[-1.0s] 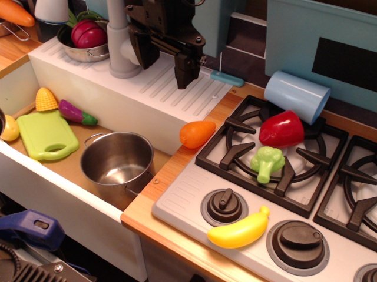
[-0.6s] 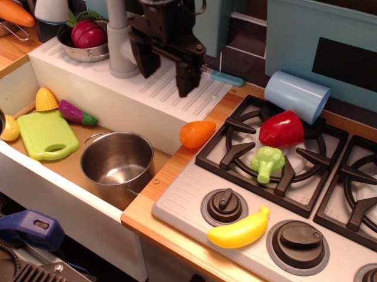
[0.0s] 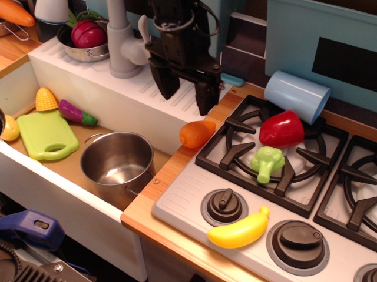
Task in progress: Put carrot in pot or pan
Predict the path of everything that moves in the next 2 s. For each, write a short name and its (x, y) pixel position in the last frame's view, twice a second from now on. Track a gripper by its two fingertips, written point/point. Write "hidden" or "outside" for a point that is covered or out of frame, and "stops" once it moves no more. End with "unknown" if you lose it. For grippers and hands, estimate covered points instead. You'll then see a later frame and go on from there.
orange toy carrot: (197, 134) (197, 134) (196, 132) (183, 122) (148, 113)
black robot gripper: (167, 99)/(203, 115) (174, 124)/(210, 139) (177, 133)/(206, 145) (164, 127)/(189, 138) (130, 116)/(155, 131)

